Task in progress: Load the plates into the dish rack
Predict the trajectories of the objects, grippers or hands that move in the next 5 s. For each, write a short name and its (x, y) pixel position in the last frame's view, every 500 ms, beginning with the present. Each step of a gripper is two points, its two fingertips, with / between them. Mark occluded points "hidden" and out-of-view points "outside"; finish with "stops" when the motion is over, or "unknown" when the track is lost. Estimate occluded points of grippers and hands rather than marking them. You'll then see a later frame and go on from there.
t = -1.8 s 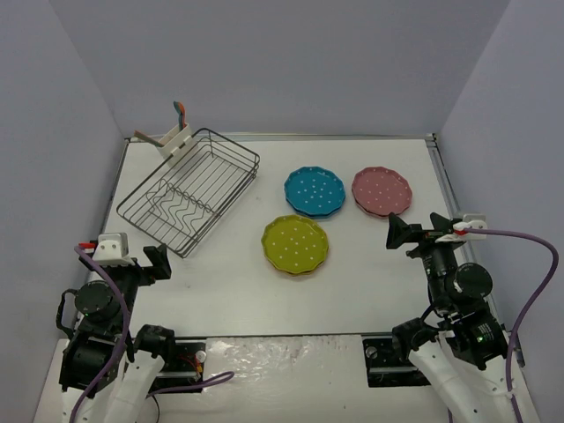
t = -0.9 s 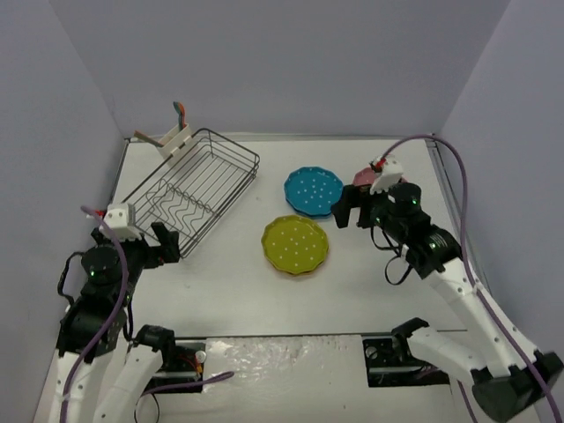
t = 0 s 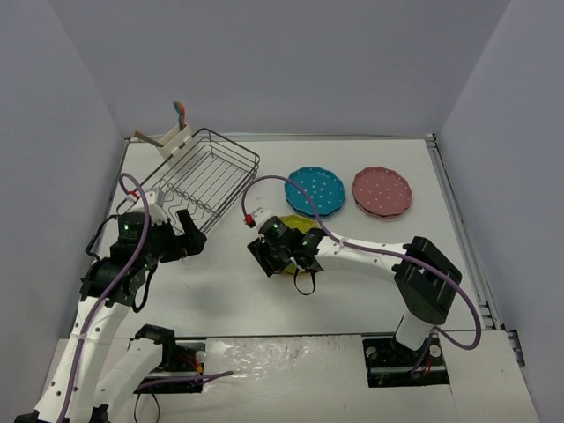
green dotted plate: (295, 244) (296, 243) (296, 241) (296, 238) (298, 238) (298, 238) (298, 238) (295, 237) (267, 218) (212, 182) (165, 174)
robot's left gripper: (172, 243)/(204, 236) (176, 247)/(207, 238) (194, 246)/(223, 235) (231, 239)/(258, 228) (254, 238)/(280, 226) (269, 242)/(292, 228) (283, 239)/(288, 236) (283, 239)/(288, 236) (268, 220)/(274, 219) (203, 172)/(210, 175) (148, 160)/(154, 164)
robot's right gripper: (264, 265)/(278, 253) (267, 264)/(274, 257) (269, 258)/(271, 256) (269, 247)/(272, 245) (273, 247)/(276, 245) (276, 244)/(279, 242) (277, 244)/(280, 242) (273, 243)/(289, 233) (286, 230)/(317, 210) (299, 228)/(331, 210) (291, 233)/(323, 213)

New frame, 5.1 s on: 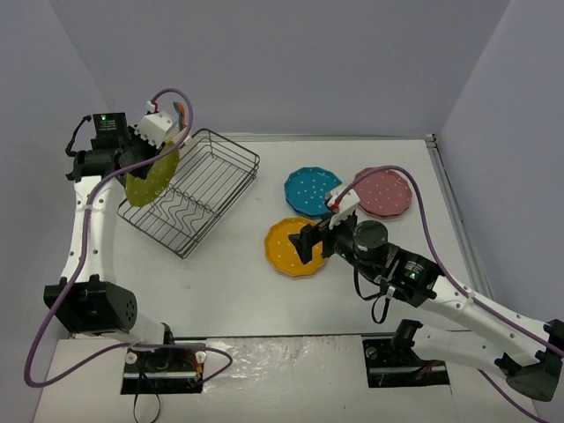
green dotted plate: (152, 173) (151, 170) (154, 174) (157, 183) (157, 188) stops
robot's left gripper: (144, 159)/(150, 164) (143, 156)/(149, 160) (144, 156)/(149, 160) (151, 172)/(156, 176) (145, 167)/(155, 174) (128, 152)/(157, 163) (132, 167)/(167, 159) (203, 224)/(235, 216) (214, 240)/(243, 230) (222, 252)/(250, 240) (240, 255)/(266, 241)
robot's right gripper: (290, 234)/(321, 214) (286, 236)/(316, 216) (287, 234)/(316, 215) (287, 238)/(316, 218) (289, 242)/(317, 223) (289, 245)/(317, 226) (279, 271)/(302, 250) (280, 283)/(296, 266) (283, 276)/(290, 269) (283, 272)/(286, 269) (279, 259)/(281, 257)

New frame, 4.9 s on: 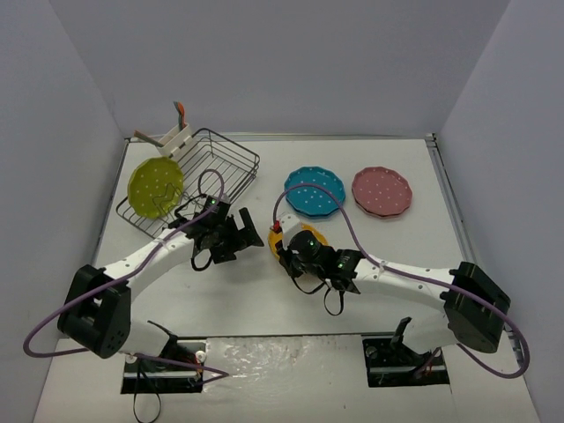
yellow dotted plate: (300, 246) (303, 248) (305, 249) (302, 247) (300, 245) (296, 244) (282, 236) (223, 202) (166, 171) (158, 175) (159, 177)
robot's left gripper: (235, 256)/(262, 242) (248, 252)/(273, 236) (254, 249)/(278, 232) (264, 248)/(286, 229) (280, 246)/(293, 234) (281, 244)/(285, 240) (264, 231)/(270, 229) (212, 175)/(219, 176) (154, 156)/(160, 160) (147, 160)/(153, 165) (151, 161)/(156, 166)
robot's right gripper: (280, 261)/(283, 259) (282, 258)/(284, 256) (283, 257)/(286, 256) (282, 255)/(284, 253) (281, 253)/(284, 252) (281, 253)/(284, 251) (276, 242)/(305, 227) (299, 229)/(332, 216) (291, 230)/(323, 217) (283, 233)/(313, 220) (283, 236)/(312, 221)

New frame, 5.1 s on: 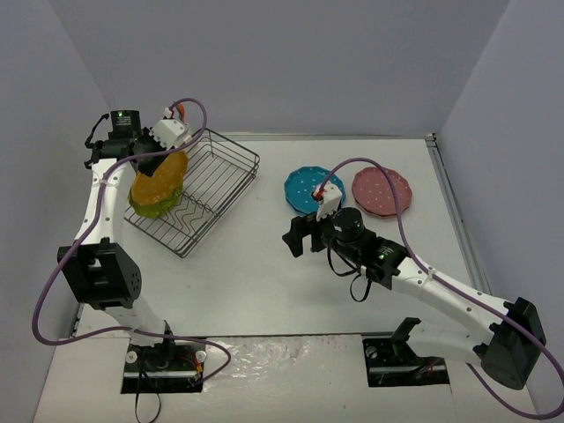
yellow dotted plate: (159, 177) (165, 185) (165, 190) stops
blue dotted plate: (315, 190) (315, 190) (315, 190) (315, 190) (315, 190) (315, 190) (315, 190) (315, 193) (318, 202) (320, 206) (322, 210)
blue dotted plate: (315, 194) (315, 194) (315, 194) (315, 194) (315, 194) (315, 194) (315, 194) (316, 196) (320, 202) (323, 206) (325, 209)
robot's left gripper: (151, 161)/(156, 166) (157, 170)/(162, 174) (157, 175)/(163, 180) (143, 165)/(159, 176) (132, 149)/(166, 157) (156, 200)/(190, 198) (182, 221)/(213, 218) (200, 232)/(228, 223) (206, 233)/(233, 223) stops
robot's right gripper: (284, 236)/(312, 221) (284, 237)/(312, 222) (288, 241)/(316, 227) (291, 238)/(320, 225) (291, 237)/(321, 224) (292, 211)/(313, 202) (295, 214)/(306, 207) (296, 212)/(300, 209) (300, 219)/(303, 216) (300, 217)/(303, 215) (298, 230)/(301, 227)

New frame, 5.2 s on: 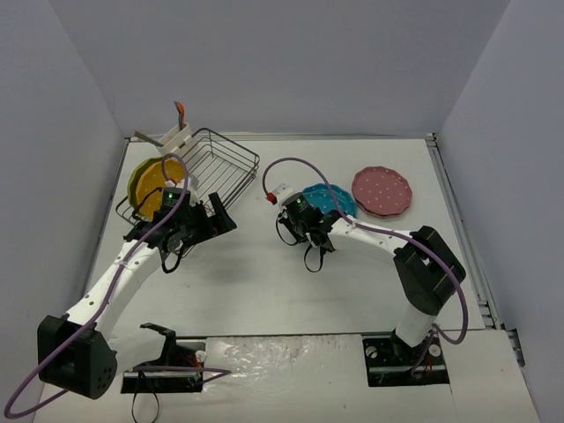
blue dotted plate: (323, 211) (322, 213) (321, 217) (321, 217) (321, 217) (321, 217) (321, 218) (317, 222) (311, 227) (308, 227) (303, 217)
robot's left gripper: (207, 236)/(234, 225) (207, 235)/(234, 225) (207, 235)/(234, 225) (208, 236)/(235, 226) (207, 240)/(234, 230) (207, 241)/(234, 230) (207, 241)/(234, 231) (208, 242)/(236, 231) (210, 241)/(238, 231) (223, 239)/(250, 229) (245, 227)/(269, 216)
robot's right gripper: (298, 230)/(302, 227) (292, 233)/(310, 222) (321, 207)/(352, 208) (331, 229)/(356, 241) (323, 232)/(341, 245) (323, 230)/(335, 243) (327, 235)/(333, 243) (330, 236)/(333, 240) (332, 236)/(335, 239) (331, 233)/(334, 237) (327, 224)/(329, 228)

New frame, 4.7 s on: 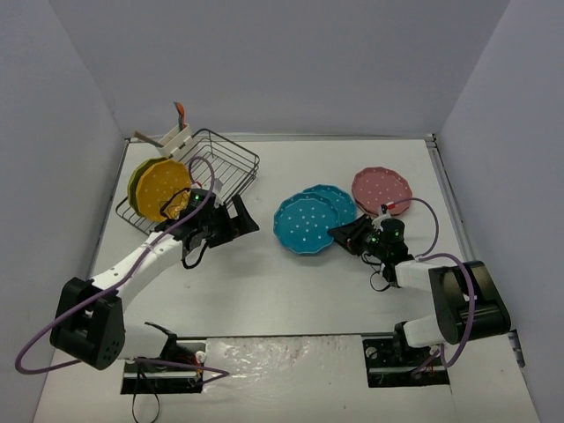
blue dotted plate: (306, 223) (302, 213) (301, 210) (303, 208) (305, 204) (301, 204) (277, 201) (207, 174) (171, 169) (169, 181) (171, 195)
robot's left gripper: (232, 237)/(257, 226) (255, 220)/(278, 208) (273, 213)/(287, 203) (280, 215)/(293, 204) (285, 208)/(288, 205) (283, 209)/(287, 206) (258, 201)/(263, 200) (185, 163)/(192, 165) (155, 156)/(161, 161) (157, 165)/(162, 169) (159, 179)/(165, 183)
robot's right gripper: (329, 230)/(332, 234) (326, 219)/(327, 223) (323, 221)/(324, 226) (324, 220)/(325, 225) (323, 220)/(324, 224) (322, 210)/(328, 223) (325, 206)/(342, 213) (325, 211)/(344, 217) (325, 214)/(343, 220) stops

